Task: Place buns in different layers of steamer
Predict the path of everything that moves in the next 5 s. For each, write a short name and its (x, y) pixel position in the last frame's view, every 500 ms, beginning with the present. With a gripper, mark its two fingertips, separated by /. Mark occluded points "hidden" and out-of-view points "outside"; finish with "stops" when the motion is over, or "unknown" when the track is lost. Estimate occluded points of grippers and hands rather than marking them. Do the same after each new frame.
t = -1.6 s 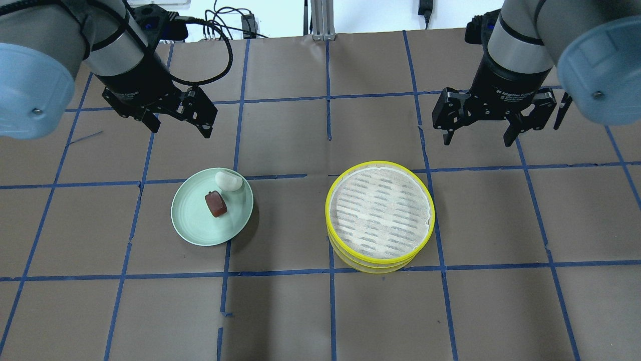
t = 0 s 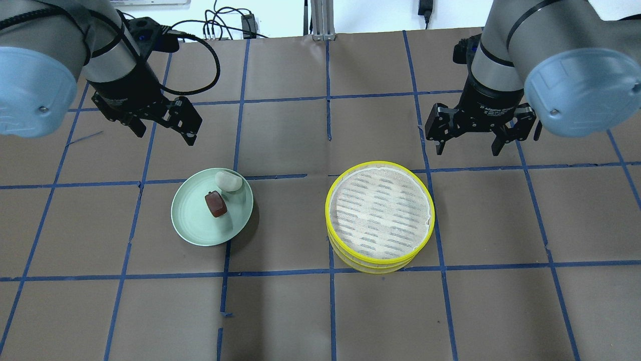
yellow-rimmed steamer tray: (381, 215) (381, 215) (381, 215) (381, 215) (387, 212) (397, 205) (410, 196) (439, 188) (459, 186) stops
robot's left gripper: (146, 134)/(192, 142) (148, 140)/(191, 146) (154, 139)/(196, 145) (156, 139)/(197, 145) (156, 138)/(198, 145) (156, 138)/(197, 144) (158, 140)/(200, 145) (173, 142)/(211, 147) (202, 150)/(236, 154) (221, 163)/(250, 168) (220, 168)/(249, 174)
robot's right gripper: (441, 150)/(492, 151) (436, 157)/(486, 159) (417, 191)/(461, 194) (419, 205)/(453, 205) (435, 206)/(448, 205) (442, 201)/(445, 201) (465, 185)/(468, 184) (500, 173)/(504, 173) (521, 171)/(525, 170) stops

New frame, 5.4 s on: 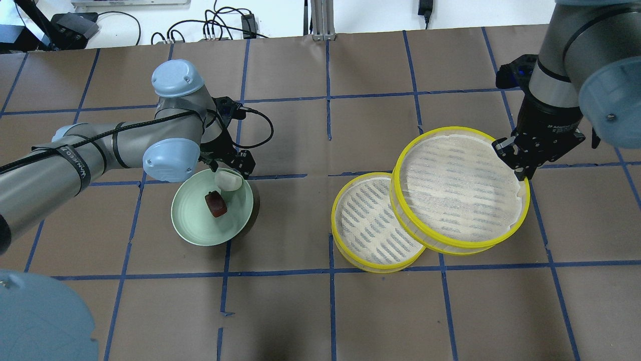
yellow-rimmed steamer tray: (460, 191) (460, 191) (460, 192) (460, 192) (460, 192) (460, 192) (471, 192) (488, 194) (488, 193) (456, 193) (424, 192)
white bun: (228, 180) (227, 180) (226, 178) (221, 173) (216, 169) (261, 174) (334, 195) (363, 205) (365, 207) hidden hidden
robot's left gripper: (218, 169)/(246, 176) (216, 169)/(245, 176) (216, 174)/(242, 181) (218, 178)/(230, 181) (215, 167)/(219, 168) (244, 160)/(248, 160) (331, 188)/(335, 188) (361, 201)/(366, 200) (350, 205)/(382, 203) (310, 174)/(352, 178) (234, 148)/(275, 157)
robot's right gripper: (520, 176)/(524, 175) (520, 177)/(524, 177) (520, 177)/(524, 176) (520, 177)/(524, 176) (520, 177)/(524, 177) (521, 177)/(525, 177) (531, 177)/(535, 176) (549, 177)/(554, 176) (550, 177)/(554, 177) (541, 183)/(545, 182) (492, 183)/(496, 183)

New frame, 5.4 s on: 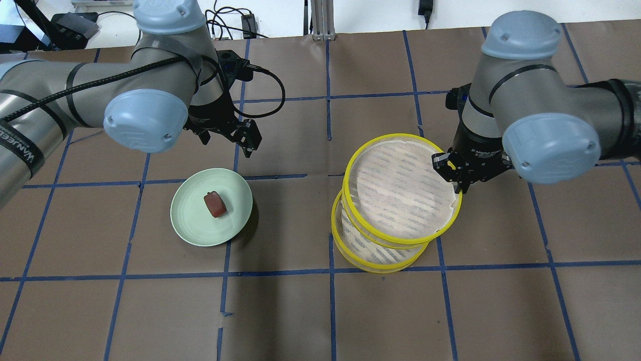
yellow-rimmed steamer tray: (402, 192) (390, 206) (386, 213) stops
robot's right gripper: (459, 189)/(463, 189) (444, 203)/(448, 203) (440, 208)/(443, 208) (443, 208)/(447, 208) (442, 207)/(446, 207) stops

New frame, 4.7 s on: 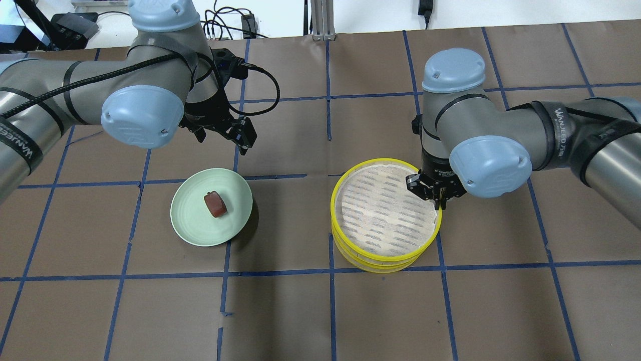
robot's left gripper: (205, 140)/(243, 151) (203, 139)/(241, 150) (203, 139)/(241, 151) (203, 139)/(241, 150) (202, 138)/(241, 149) (194, 133)/(233, 144) (187, 129)/(227, 140) (178, 124)/(219, 135) (157, 126)/(202, 138) (136, 139)/(183, 149) (71, 136)/(119, 137)
robot's right gripper: (438, 205)/(441, 205) (438, 206)/(442, 206) (437, 207)/(440, 207) (436, 208)/(441, 208) (418, 205)/(457, 202) (426, 170)/(472, 170) (465, 100)/(519, 104) (477, 65)/(538, 70) (453, 113)/(512, 118) (449, 121)/(507, 126) (456, 118)/(513, 123)

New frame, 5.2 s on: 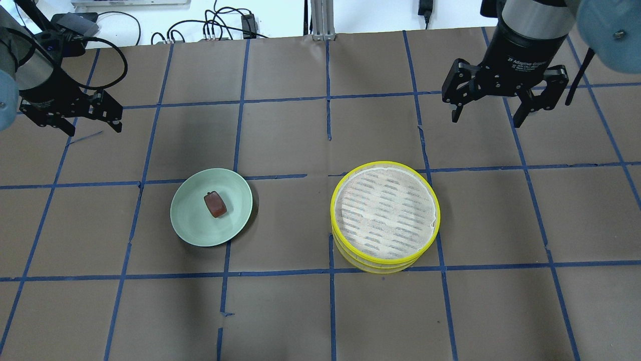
robot's left gripper: (75, 132)/(119, 129) (101, 126)/(139, 115) (138, 136)/(174, 123) (173, 160)/(210, 148) (188, 189)/(225, 179) (194, 202)/(229, 193) (197, 217)/(231, 207) (200, 220)/(230, 213) (206, 215)/(213, 214) (206, 194)/(208, 193) (268, 168)/(271, 168)
robot's right gripper: (457, 117)/(513, 123) (456, 108)/(511, 114) (453, 108)/(508, 113) (449, 97)/(501, 103) (445, 108)/(496, 114) (444, 111)/(495, 115) (443, 108)/(495, 112) (428, 118)/(485, 118) (419, 127)/(478, 124) (418, 125)/(474, 116) (421, 122)/(477, 113)

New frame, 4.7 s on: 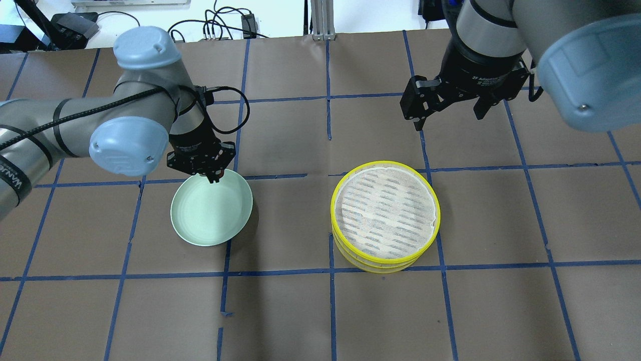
brown bun: hidden hidden (360, 198) (372, 188) (381, 183) (386, 182) stops
robot's left gripper: (214, 182)/(217, 181) (298, 171)/(301, 170) (355, 190)/(358, 188) (367, 204)/(398, 186) (298, 152)/(334, 126) (168, 101)/(206, 81) (95, 93)/(138, 79) (90, 89)/(134, 75) (97, 90)/(143, 77) (101, 105)/(147, 92) (102, 109)/(149, 97)
robot's right gripper: (419, 125)/(475, 115) (428, 118)/(484, 110) (469, 97)/(526, 97) (480, 95)/(537, 97) (459, 99)/(516, 101) (438, 102)/(494, 103) stops

